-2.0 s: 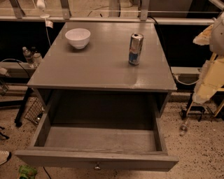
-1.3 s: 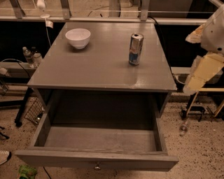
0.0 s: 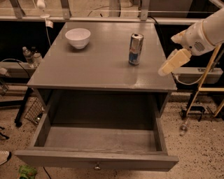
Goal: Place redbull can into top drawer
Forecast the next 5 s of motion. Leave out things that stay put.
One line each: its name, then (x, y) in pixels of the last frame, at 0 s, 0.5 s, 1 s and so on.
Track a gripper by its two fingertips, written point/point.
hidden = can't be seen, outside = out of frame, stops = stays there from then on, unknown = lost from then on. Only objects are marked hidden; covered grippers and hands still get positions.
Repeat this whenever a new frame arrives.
blue and silver Red Bull can: (135, 49) (135, 49) (135, 49) (135, 49) (135, 49) (135, 49) (137, 49) (140, 51) (144, 52) (141, 57) (139, 62)
robot gripper with yellow fingers: (161, 73)/(172, 38) (152, 67)/(166, 37) (143, 61)/(159, 35) (135, 56)/(152, 33) (128, 53)/(144, 32) (126, 48)/(137, 34) (127, 44)/(135, 35) (130, 46)/(136, 36) (133, 48)/(138, 37) (131, 54)/(134, 42) (128, 60)/(131, 47)

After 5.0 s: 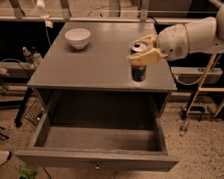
blue and silver Red Bull can: (139, 62) (135, 82) (131, 105) (130, 107) (128, 113) (121, 123) (118, 127) (114, 125) (111, 125) (108, 126) (106, 126)
robot gripper with yellow fingers: (128, 60)/(131, 47) (124, 82)/(124, 70) (121, 104)/(121, 93) (120, 106)/(120, 95) (118, 111)/(119, 100) (112, 121)/(114, 111) (109, 125)/(111, 115) (105, 124)/(108, 114) (102, 124)/(105, 114) (99, 125)/(102, 115) (97, 126)/(100, 116)

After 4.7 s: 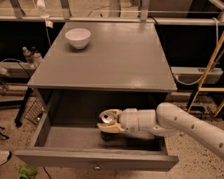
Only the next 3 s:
robot gripper with yellow fingers: (98, 126)/(100, 116) (97, 126)/(99, 116) (96, 126)/(99, 116) (95, 129)/(98, 115) (96, 137)/(101, 110) (100, 142)/(107, 104) (106, 139)/(113, 101)

